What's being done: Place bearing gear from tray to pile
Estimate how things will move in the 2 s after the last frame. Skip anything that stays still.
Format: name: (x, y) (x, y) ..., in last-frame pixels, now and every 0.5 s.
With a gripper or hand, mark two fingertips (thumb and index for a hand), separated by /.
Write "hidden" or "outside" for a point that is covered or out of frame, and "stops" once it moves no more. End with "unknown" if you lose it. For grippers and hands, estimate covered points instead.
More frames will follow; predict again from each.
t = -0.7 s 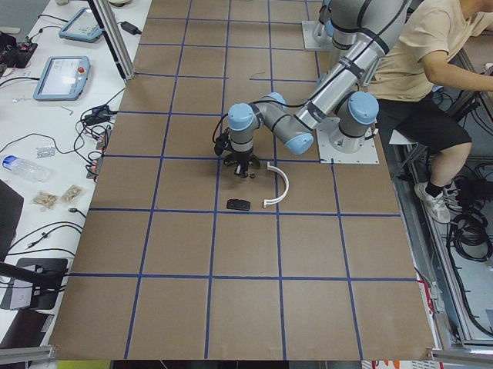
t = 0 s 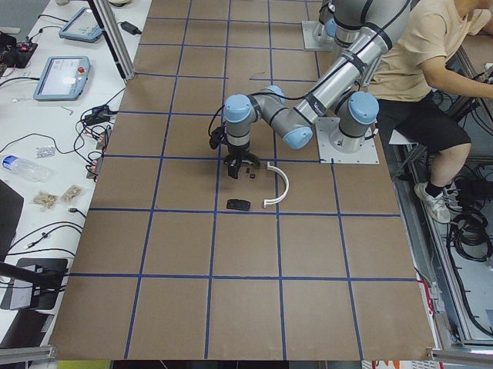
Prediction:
green-handled tool: hidden hidden (489, 83) (487, 88) (484, 95)
human hand: outside outside (484, 79)/(485, 88) (480, 84)/(480, 93) (476, 88)/(476, 98)
robot's left gripper: (236, 178)/(244, 161) (229, 139)/(234, 121) (227, 78)/(229, 64) (226, 62)/(225, 48) (225, 63)/(225, 48)

